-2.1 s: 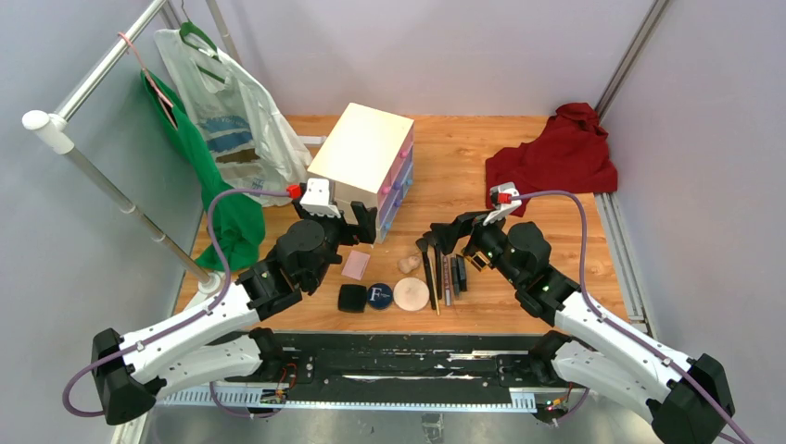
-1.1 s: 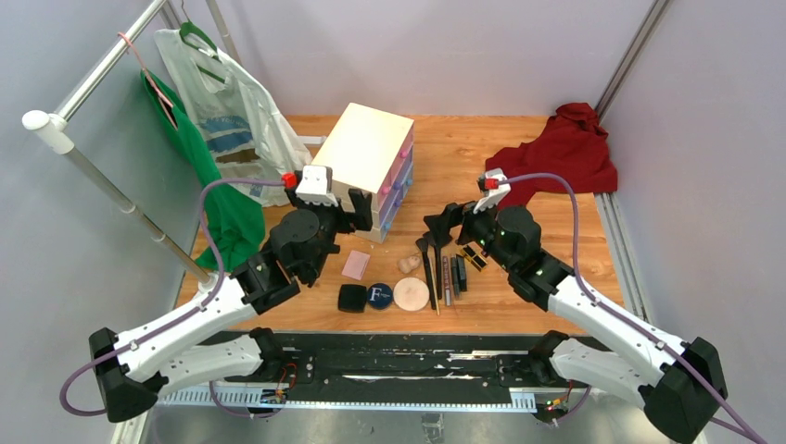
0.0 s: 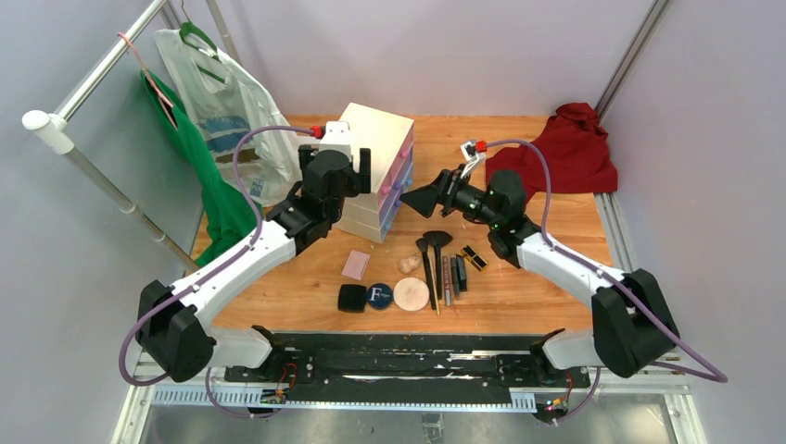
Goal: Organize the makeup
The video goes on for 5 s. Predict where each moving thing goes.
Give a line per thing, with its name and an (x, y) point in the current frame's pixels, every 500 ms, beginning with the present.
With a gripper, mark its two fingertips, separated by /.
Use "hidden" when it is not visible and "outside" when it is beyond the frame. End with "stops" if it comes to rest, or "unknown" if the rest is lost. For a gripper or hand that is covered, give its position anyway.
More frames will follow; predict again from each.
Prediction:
robot's left gripper: (322, 164)/(362, 165) (323, 164)/(362, 164) (320, 167)/(359, 166) (308, 168)/(348, 168) (297, 165)/(336, 163) (297, 161)/(330, 156) (311, 161)/(320, 159) stops
robot's right gripper: (401, 196)/(416, 190) (392, 198)/(401, 197) (389, 190)/(396, 189) (388, 188)/(395, 186) (387, 189)/(394, 188) (387, 190)/(393, 189) (387, 190)/(393, 189) (387, 190)/(393, 189) (387, 193)/(392, 193) (384, 187)/(388, 187) (383, 188)/(386, 188)

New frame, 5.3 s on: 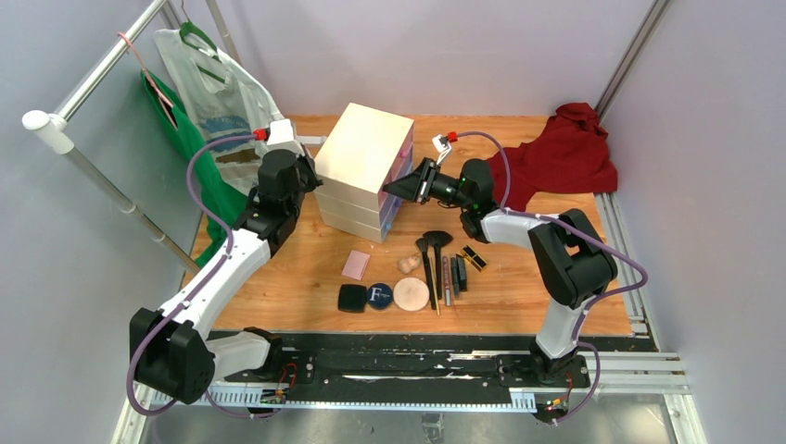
pink drawer: (376, 189) (376, 189) (376, 189) (377, 189) (384, 191) (391, 193) (399, 196) (403, 196) stops
robot's right gripper: (383, 188)/(385, 188) (381, 188)/(384, 189) (381, 191)/(383, 191) (383, 192)/(384, 192) (395, 197)/(397, 196) (408, 200)/(410, 200) (418, 203)/(420, 203) (426, 202)/(427, 202) (429, 206)/(430, 206) (430, 206)/(433, 206) (442, 203)/(450, 201)

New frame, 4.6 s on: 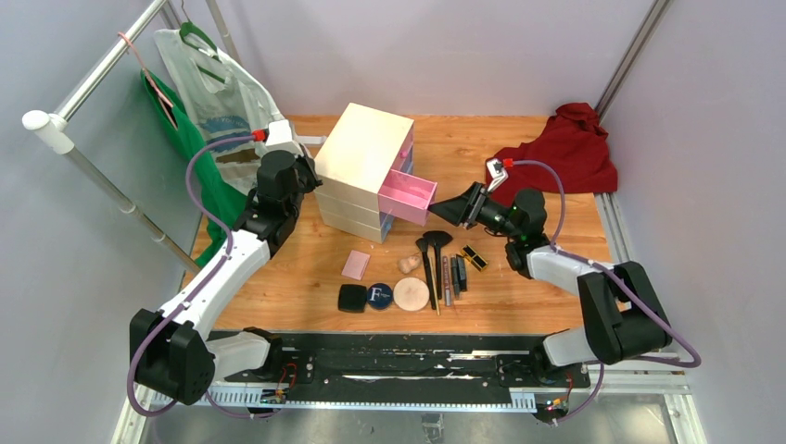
robot's left gripper: (312, 161)/(314, 161) (311, 161)/(315, 161) (311, 161)/(330, 160) (300, 150)/(336, 150) (299, 167)/(334, 167) (298, 172)/(333, 172) stops
robot's right gripper: (429, 206)/(435, 206) (448, 206)/(459, 203) (446, 242)/(461, 238) (436, 270)/(446, 265) (430, 277)/(439, 272) (425, 273)/(433, 269) (422, 273)/(432, 267) (424, 272)/(432, 269) (424, 274)/(430, 270) (429, 276)/(434, 273) (435, 276)/(440, 274)

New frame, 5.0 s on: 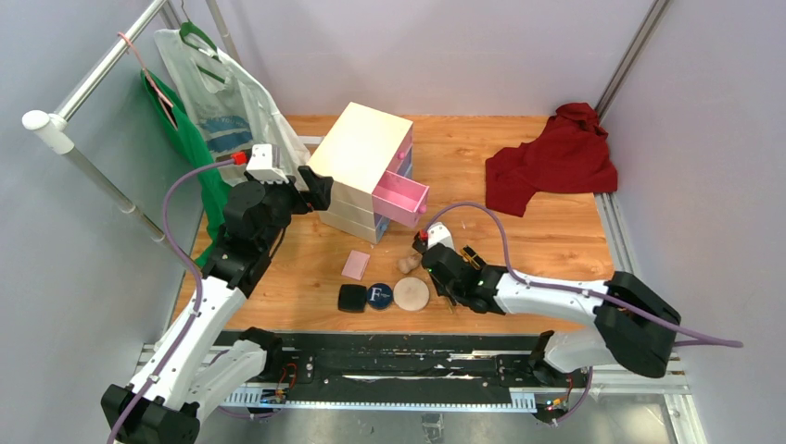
black powder brush: (432, 267) (462, 254) (457, 188) (435, 178) (439, 165) (442, 157) hidden hidden hidden hidden hidden
robot's right gripper: (435, 276)/(440, 273) (464, 265)/(469, 264) (462, 205)/(467, 203) (443, 191)/(448, 188) (444, 172)/(450, 169) (467, 164)/(472, 160) (457, 163)/(460, 158) (445, 185)/(447, 180) (433, 203)/(435, 198) (425, 206)/(427, 200) (422, 198)/(424, 193)

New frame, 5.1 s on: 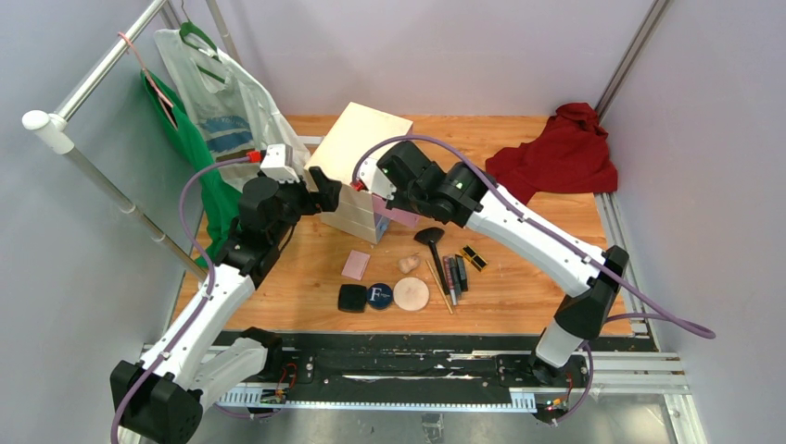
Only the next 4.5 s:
robot's right gripper: (421, 195)/(422, 190) (426, 197)/(428, 191) (427, 200)/(429, 194) (426, 202)/(427, 196) (423, 207)/(428, 189) (429, 204)/(440, 174) (435, 208)/(450, 176) (439, 198)/(458, 168) (448, 201)/(473, 179) (440, 197)/(466, 176)

